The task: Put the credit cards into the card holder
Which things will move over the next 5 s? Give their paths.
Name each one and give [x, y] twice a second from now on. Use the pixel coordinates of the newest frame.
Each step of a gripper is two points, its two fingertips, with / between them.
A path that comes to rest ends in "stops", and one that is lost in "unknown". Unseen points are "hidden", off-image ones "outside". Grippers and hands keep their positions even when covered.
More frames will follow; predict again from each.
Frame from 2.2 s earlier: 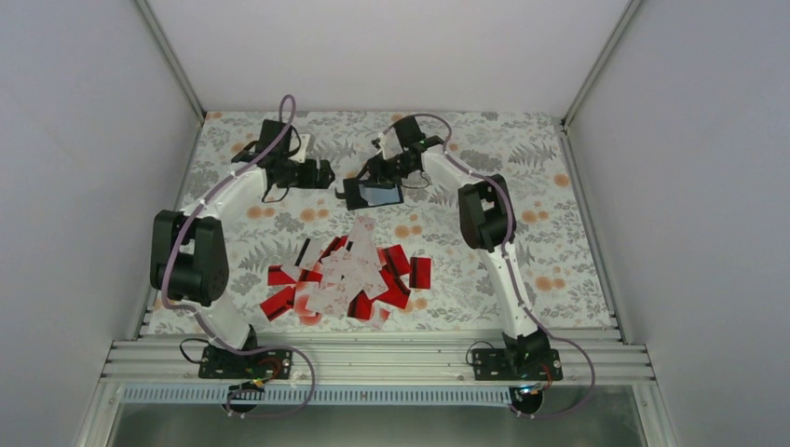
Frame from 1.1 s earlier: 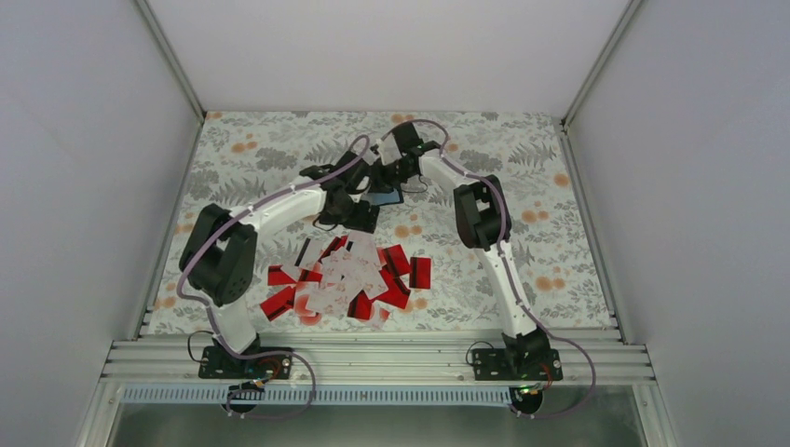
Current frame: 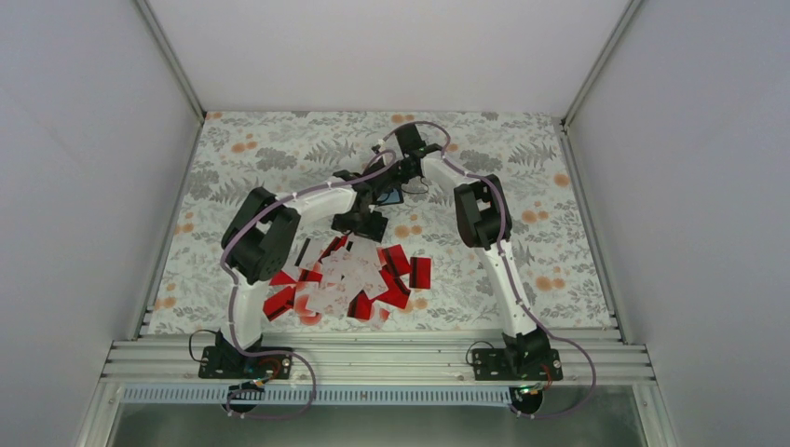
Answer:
white patterned credit card: [362, 230] [362, 230] [362, 230] [362, 230] [362, 230] [364, 209] [364, 197] [362, 191] stops
robot's left gripper: [347, 229]/[377, 238] [350, 229]/[376, 236] [351, 230]/[374, 236] [354, 230]/[373, 235] [354, 229]/[374, 234] [360, 203]/[379, 207] [354, 193]/[373, 196] [355, 186]/[374, 188] stops
robot's right gripper: [358, 188]/[363, 190] [359, 188]/[364, 189] [359, 188]/[364, 189] [359, 187]/[364, 189] [359, 187]/[364, 189] [361, 184]/[367, 188] [364, 175]/[370, 179] [376, 166]/[383, 171] [388, 169]/[394, 175] [383, 166]/[389, 172] [376, 173]/[381, 180]

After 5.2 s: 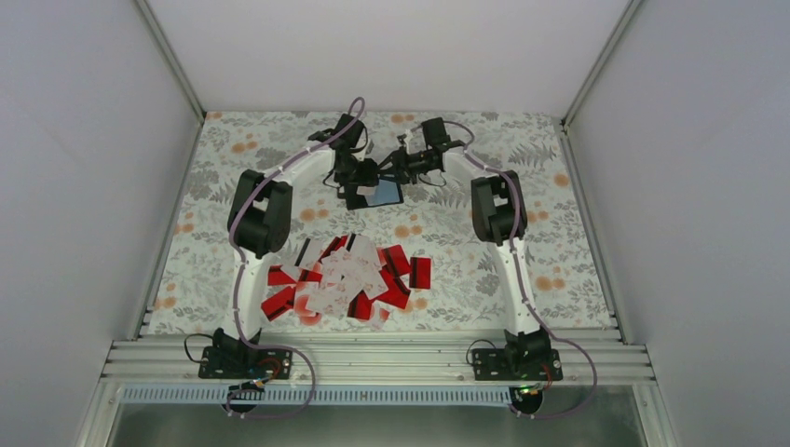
white patterned credit card: [367, 188] [366, 187] [365, 184] [360, 180] [350, 183] [348, 183] [346, 184] [343, 181] [380, 165] [396, 161] [374, 182]
robot's left gripper: [361, 183]/[377, 183] [361, 183]/[378, 183] [352, 180]/[380, 181] [332, 175]/[349, 171] [337, 180]/[348, 175] [340, 188]/[348, 183] [343, 184]/[345, 183] [342, 179]/[342, 179] [367, 161]/[367, 161] [397, 165]/[397, 165] [371, 187]/[371, 186]
robot's right gripper: [374, 172]/[378, 177] [371, 178]/[373, 180] [369, 176]/[370, 177] [364, 175]/[365, 176] [354, 175]/[354, 176] [350, 175]/[351, 176] [348, 177]/[348, 178] [350, 170]/[351, 175] [384, 171]/[388, 175] [409, 179]/[413, 183] [409, 187]/[415, 191]

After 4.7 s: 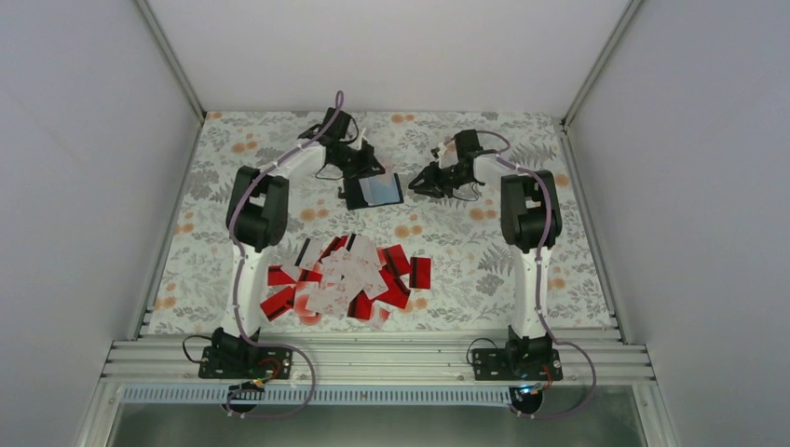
white patterned credit card: [380, 174] [368, 188] [362, 187] [365, 189] [365, 191] [366, 191] [368, 190] stops
robot's left gripper: [383, 172]/[384, 172] [369, 185]/[369, 185] [362, 185]/[362, 185] [364, 190]/[364, 190] [364, 194]/[364, 193] [366, 190]/[366, 190] [367, 190]/[367, 190] stops
robot's right gripper: [410, 187]/[414, 190] [408, 179]/[414, 183] [403, 180]/[410, 186] [399, 176]/[406, 183] [396, 179]/[404, 185] [393, 179]/[400, 185] [392, 179]/[399, 186] stops

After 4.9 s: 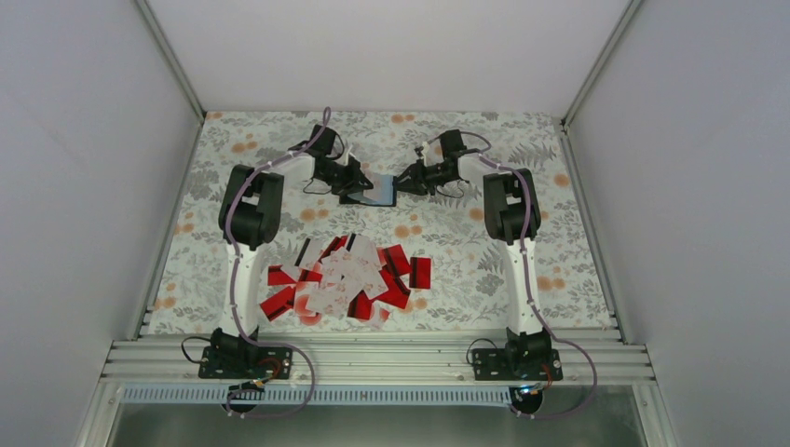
robot's left gripper: [372, 188]/[373, 188] [371, 194]/[380, 188] [362, 193]/[388, 183] [350, 188]/[380, 182] [349, 191]/[379, 188] [352, 191]/[381, 189] [356, 195]/[385, 191] [356, 200]/[385, 191] [358, 200]/[387, 189] [366, 201]/[396, 191] [363, 202]/[395, 196]

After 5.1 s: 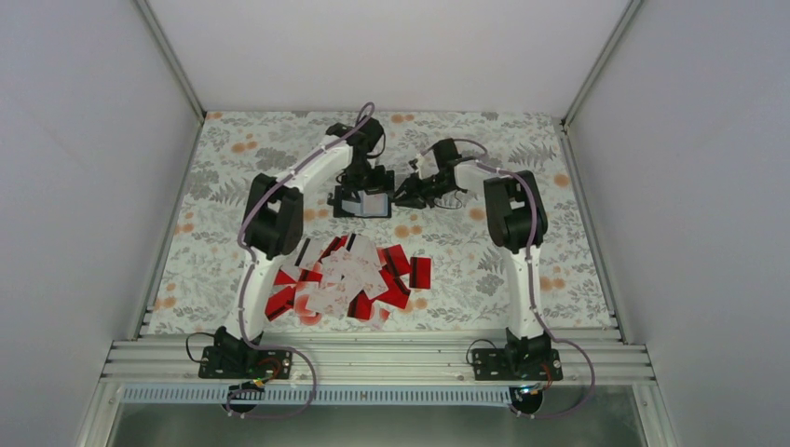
robot's left gripper: [360, 201]/[393, 197] [358, 203]/[372, 204] [359, 202]/[360, 202] [357, 199]/[358, 199] [358, 206]/[359, 206] stops
robot's right gripper: [392, 200]/[396, 203] [388, 196]/[393, 200] [383, 194]/[388, 199] [381, 198]/[386, 203] [379, 196]/[384, 201] [379, 197]/[384, 202] [377, 196]/[382, 201] [376, 197]/[381, 201] [376, 197]/[381, 201] [377, 198]/[381, 200] [372, 194]/[378, 197]

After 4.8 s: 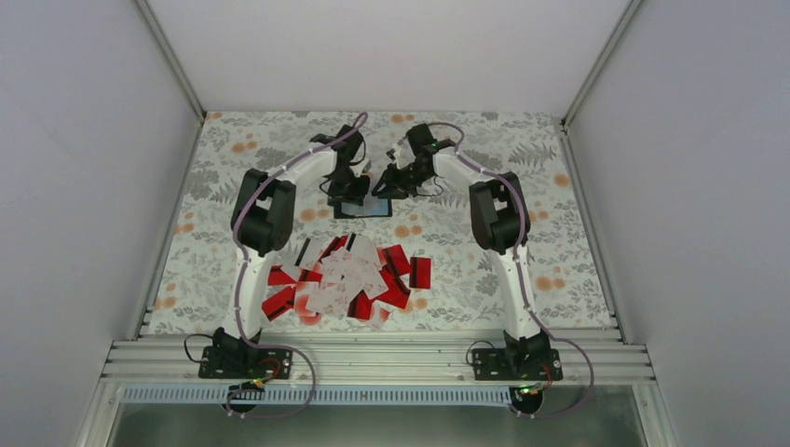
robot's left gripper: [361, 205]/[362, 205] [360, 204]/[363, 204] [332, 196]/[339, 196] [285, 185]/[318, 182] [296, 182]/[330, 179] [308, 246]/[341, 247] [290, 245]/[327, 247] [286, 245]/[323, 248] [286, 246]/[324, 248] [289, 247]/[326, 249] [286, 253]/[316, 246]
robot's right gripper: [373, 194]/[378, 197] [369, 192]/[375, 195] [356, 192]/[362, 196] [337, 194]/[343, 199] [359, 171]/[373, 169] [389, 241]/[410, 235] [361, 277]/[385, 260] [359, 284]/[382, 270] [358, 282]/[372, 273] [355, 281]/[375, 270] [336, 270]/[361, 251]

